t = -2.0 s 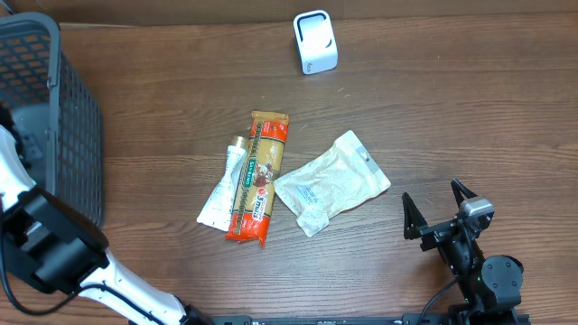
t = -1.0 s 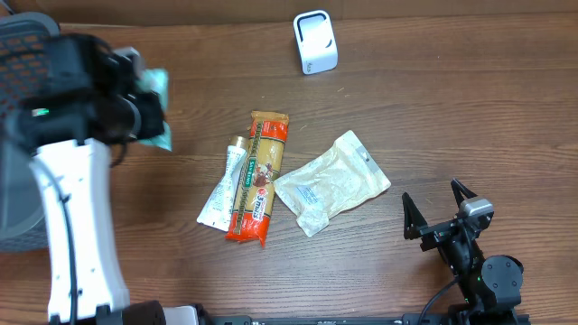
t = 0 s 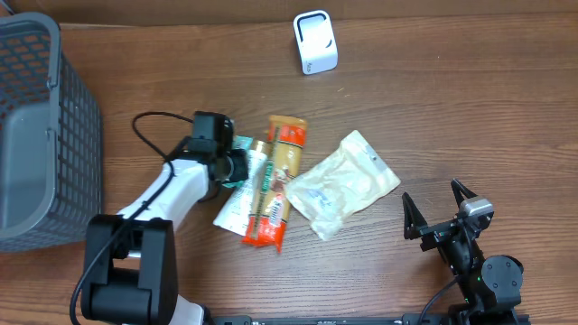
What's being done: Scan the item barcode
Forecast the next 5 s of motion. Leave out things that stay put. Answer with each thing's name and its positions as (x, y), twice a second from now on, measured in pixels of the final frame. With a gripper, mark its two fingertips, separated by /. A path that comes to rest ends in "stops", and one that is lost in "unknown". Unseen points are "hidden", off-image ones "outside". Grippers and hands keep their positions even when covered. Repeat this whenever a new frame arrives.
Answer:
small teal packet: (235, 162) (240, 174) (220, 186) (215, 188) stops
white tube with gold cap: (243, 189) (260, 195) stops
orange spaghetti pack: (275, 182) (293, 188) stops
cream and brown food pouch: (342, 184) (363, 187) stops
robot's left gripper: (235, 170)/(235, 170) (248, 182)/(248, 182) (209, 196)/(251, 190) (204, 117)/(253, 112) (174, 91)/(236, 90) (175, 95)/(236, 94) stops
robot's right gripper: (405, 195)/(451, 182) (405, 195)/(451, 182) (405, 195)/(451, 182) (405, 195)/(451, 182) (405, 195)/(451, 182) (398, 201)/(438, 187) (397, 179)/(440, 178) (378, 185)/(409, 194) (390, 193)/(412, 206) (365, 185)/(381, 192) (376, 200)/(376, 200)

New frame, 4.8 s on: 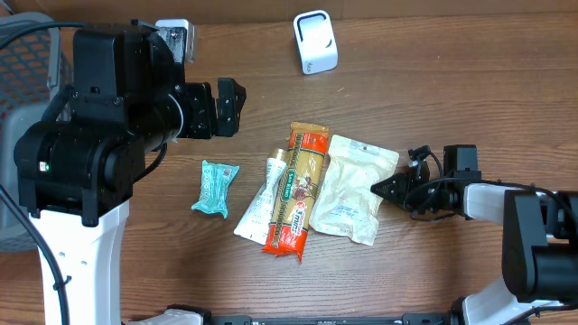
cream and brown food pouch: (354, 190) (375, 186) (418, 217) (410, 217) (403, 217) (403, 217) (403, 217) (402, 215) (401, 214) (399, 208) (401, 197)
robot's right gripper: (374, 194)/(377, 196) (383, 190)/(383, 190) (432, 201)/(432, 201) (374, 203)/(387, 203) (368, 183)/(402, 187) (395, 179)/(426, 186) (334, 230)/(365, 227) (368, 254)/(409, 256) (400, 221)/(438, 233) (390, 217)/(425, 225) (398, 203)/(423, 190)

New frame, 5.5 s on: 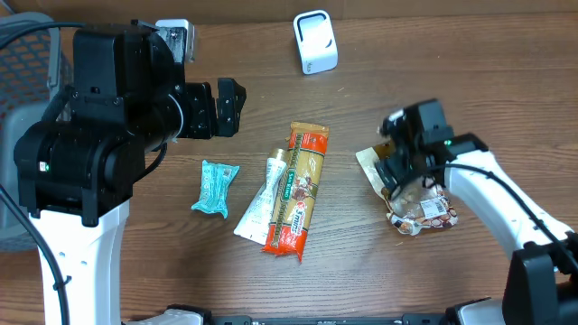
cream and brown food pouch: (406, 185) (406, 184) (394, 201) (387, 211) (387, 211) (384, 208) (379, 199) (373, 190) (369, 185) (367, 186) (365, 183)
robot's right gripper: (386, 178)/(420, 155) (426, 146)/(426, 146) (384, 166)/(384, 166) (369, 193)/(375, 194) (421, 203)/(455, 219) (420, 232)/(442, 245) (428, 232)/(428, 232) (428, 170)/(428, 170) (396, 177)/(421, 189) (398, 186)/(414, 198) (383, 188)/(394, 196)

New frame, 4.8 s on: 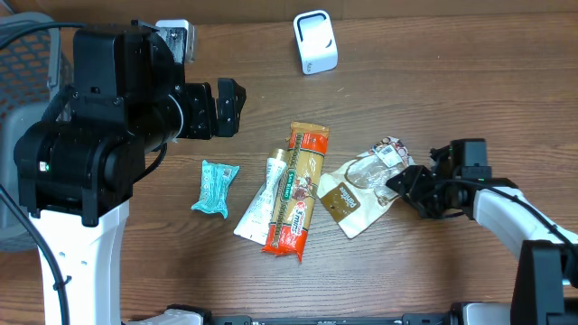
cream and brown food pouch: (366, 186) (364, 180) (370, 182) (383, 175) (381, 174) (368, 169) (364, 170) (369, 174) (370, 175) (354, 176) (340, 184)
robot's right gripper: (389, 189)/(405, 200) (384, 190)/(384, 190) (402, 179)/(402, 179) (403, 176)/(430, 177) (384, 184)/(410, 191) (377, 179)/(393, 186) (368, 189)/(371, 190) (393, 202)/(393, 202) (389, 191)/(389, 191) (362, 182)/(364, 181) (333, 189)/(349, 186)

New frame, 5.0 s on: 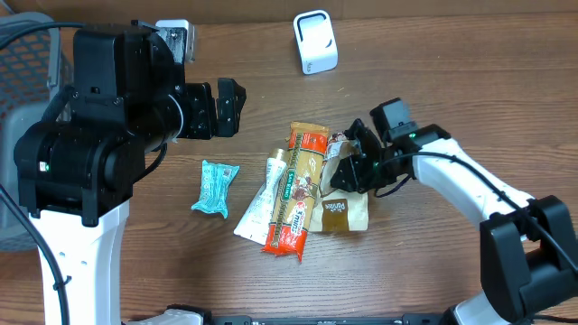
cream and brown food pouch: (340, 183) (337, 188) (345, 166) (344, 141) (349, 77) (347, 10) (343, 24) (346, 24) (343, 26) (343, 32) (390, 59)
robot's right gripper: (335, 189)/(350, 185) (335, 192)/(336, 192) (342, 173)/(342, 173) (337, 150)/(337, 150) (342, 86)/(342, 86) (354, 26)/(354, 26) (349, 22)/(349, 22) (351, 30)/(351, 30) (347, 32)/(347, 32) (345, 39)/(345, 39) (348, 43)/(348, 43)

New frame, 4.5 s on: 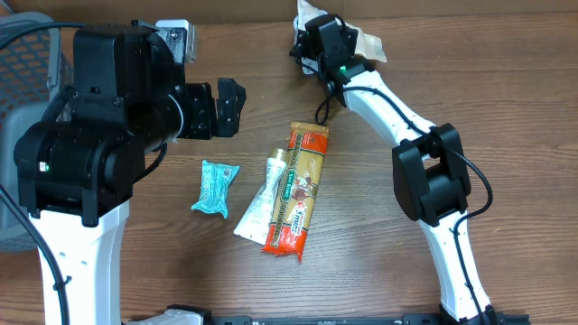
orange spaghetti pack: (296, 190) (296, 190) (296, 190) (296, 190) (296, 190) (296, 190) (296, 190) (296, 190) (293, 190) (303, 189) (366, 192)
cream and brown food pouch: (340, 31) (387, 57) (434, 84) (481, 110) (477, 139) stops
robot's right gripper: (345, 38)/(345, 38) (348, 43)/(348, 43) (414, 54)/(414, 54) (484, 105)/(484, 105) (480, 126)/(498, 154) (462, 107)/(494, 133) (332, 152)/(362, 159) (305, 182)/(329, 189) (297, 191)/(309, 196) (301, 196)/(304, 196) (376, 177)/(378, 177)

